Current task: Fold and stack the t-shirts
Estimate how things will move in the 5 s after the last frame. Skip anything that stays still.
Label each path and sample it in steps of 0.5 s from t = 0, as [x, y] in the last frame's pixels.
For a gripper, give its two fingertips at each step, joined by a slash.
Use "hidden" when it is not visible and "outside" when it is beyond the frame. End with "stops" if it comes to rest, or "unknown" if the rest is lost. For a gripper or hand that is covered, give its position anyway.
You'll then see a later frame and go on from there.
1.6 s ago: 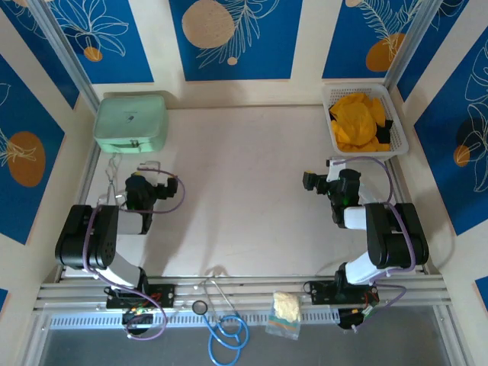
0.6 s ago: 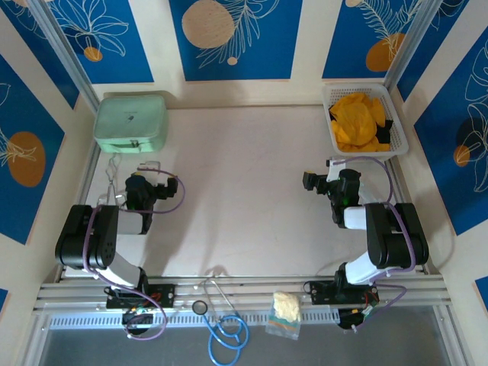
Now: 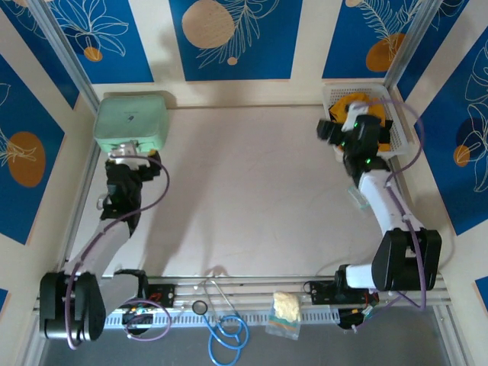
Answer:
yellow t-shirt: [358, 123] [358, 123] [358, 123] [355, 120] [326, 120] [250, 160] [222, 202] [236, 208] [236, 208] [237, 206] [237, 199]
robot's left gripper: [122, 157]/[151, 152] [134, 161]/[163, 156] [149, 165]/[178, 164] [157, 157]/[187, 159] [155, 151]/[186, 154] [145, 150]/[178, 153] [140, 156]/[174, 159] [158, 207]/[186, 204] [174, 218]/[187, 213] [175, 214]/[175, 214] [166, 218]/[166, 218]
robot's right gripper: [325, 123]/[347, 126] [351, 118]/[365, 125] [347, 129]/[353, 133] [352, 116]/[352, 116] [322, 79]/[323, 79] [253, 104]/[254, 104] [264, 175]/[264, 175] [274, 187]/[297, 190] [233, 190]/[249, 186] [255, 171]/[255, 171] [295, 153]/[296, 153]

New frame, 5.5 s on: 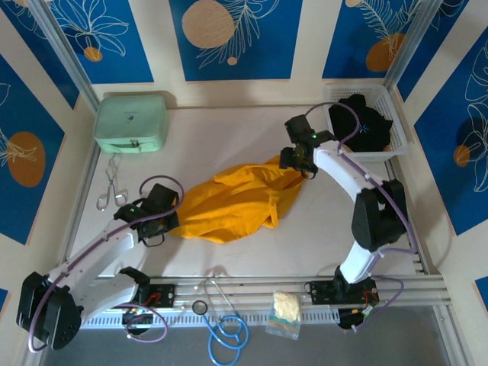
yellow t-shirt: [237, 201] [238, 201] [248, 206] [255, 210] [256, 211] [257, 212] [257, 211] [257, 192] [248, 143] [243, 175] [253, 188]
robot's left gripper: [167, 222]/[168, 222] [173, 218]/[173, 218] [167, 213]/[167, 213] [169, 211]/[169, 211] [174, 216]/[193, 213] [169, 210]/[197, 207] [185, 204]/[209, 200] [215, 179]/[216, 179] [208, 116]/[210, 116] [186, 171]/[208, 168] [186, 154]/[213, 151]
robot's right gripper: [288, 165]/[307, 166] [270, 210]/[285, 211] [313, 207]/[313, 207] [338, 216]/[343, 220] [319, 196]/[338, 205] [297, 180]/[316, 185] [282, 172]/[299, 173] [278, 142]/[278, 142] [278, 98]/[278, 98] [280, 190]/[280, 190] [291, 205]/[307, 212]

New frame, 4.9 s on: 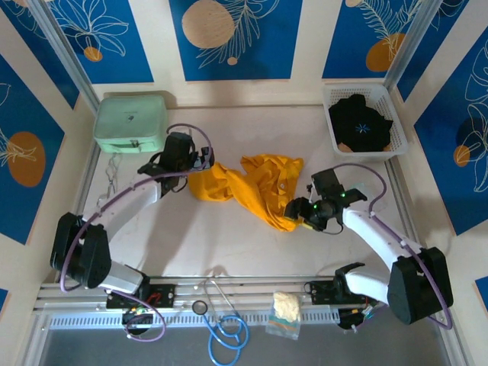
yellow t-shirt: [253, 188] [253, 188] [252, 185] [250, 183] [250, 188] [250, 193] [250, 194] [250, 194] [250, 194] [254, 195] [255, 198]
robot's left gripper: [181, 157]/[207, 154] [222, 164]/[245, 164] [233, 169]/[234, 169] [229, 181]/[230, 181] [194, 213]/[224, 217] [201, 187]/[224, 186] [225, 185]/[233, 185] [211, 192]/[231, 192] [222, 193]/[226, 193] [197, 197]/[198, 197] [167, 226]/[182, 221]
robot's right gripper: [288, 216]/[304, 223] [298, 185]/[310, 190] [287, 163]/[302, 170] [295, 163]/[295, 163] [297, 160]/[304, 163] [289, 173]/[300, 177] [288, 189]/[297, 192] [285, 193]/[296, 197] [286, 194]/[295, 197] [301, 195]/[301, 196] [313, 198]/[313, 199]

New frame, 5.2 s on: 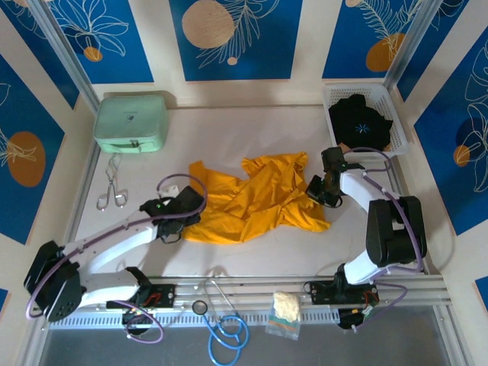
robot's left gripper: [166, 218]/[189, 211] [181, 198]/[203, 195] [191, 200]/[191, 200] [179, 203]/[180, 203] [183, 202]/[184, 202] [187, 183]/[188, 183] [181, 177]/[182, 177] [166, 198]/[184, 193] [160, 194]/[185, 188] [181, 190]/[182, 190] [180, 186]/[181, 186]
robot's right gripper: [314, 199]/[314, 199] [305, 183]/[317, 189] [297, 176]/[312, 183] [294, 178]/[300, 180] [284, 175]/[297, 179] [308, 181]/[309, 182] [335, 204]/[335, 204] [302, 175]/[316, 178] [256, 161]/[271, 159] [264, 159]/[265, 159] [284, 134]/[285, 134]

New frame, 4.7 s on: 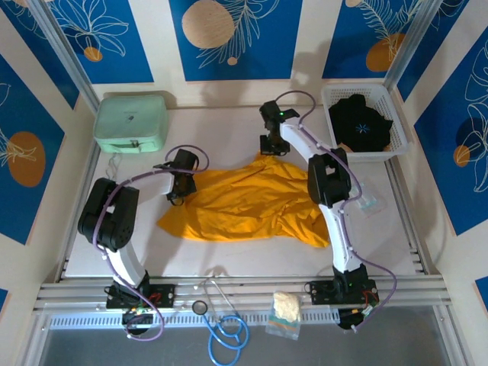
yellow t-shirt: [253, 203] [256, 200] [254, 205] [254, 205] [254, 205] [254, 205] [255, 204] [257, 199] [257, 191] [256, 184] [254, 177]
robot's left gripper: [181, 190]/[182, 190] [180, 187]/[181, 187] [164, 188]/[185, 181] [164, 191]/[186, 185] [178, 177]/[196, 174] [185, 177]/[186, 177] [173, 180]/[173, 180] [171, 187]/[171, 186] [179, 149]/[179, 149] [170, 163]/[193, 160] [176, 169]/[200, 165]
robot's right gripper: [272, 154]/[273, 154] [275, 149]/[275, 149] [252, 197]/[264, 196] [273, 163]/[280, 164] [264, 174]/[274, 175] [274, 179]/[274, 179] [293, 162]/[294, 163] [299, 143]/[299, 144] [293, 116]/[293, 116] [297, 158]/[309, 161] [307, 181]/[309, 182]

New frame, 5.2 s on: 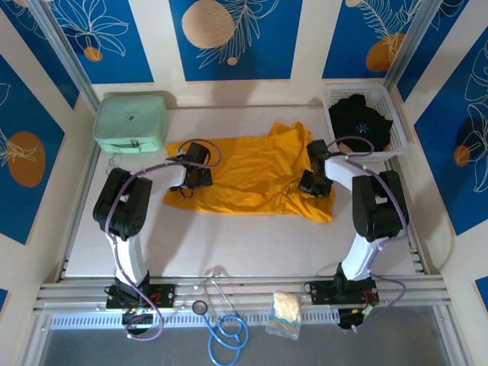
yellow t-shirt: [254, 174] [249, 188] [249, 191] [249, 189] [251, 179] [252, 173] stops
robot's left gripper: [178, 185]/[203, 181] [168, 207]/[193, 200] [168, 178]/[195, 172] [191, 171]/[211, 170] [202, 151]/[221, 149] [187, 140]/[212, 139] [170, 176]/[183, 173] [176, 173]/[188, 170] [178, 176]/[186, 174] [177, 176]/[184, 174] [181, 176]/[190, 173]
robot's right gripper: [311, 193]/[311, 193] [309, 215]/[310, 215] [303, 153]/[304, 153] [291, 151]/[292, 151] [295, 138]/[296, 138] [290, 119]/[293, 121] [279, 151]/[280, 152] [280, 162]/[282, 162] stops

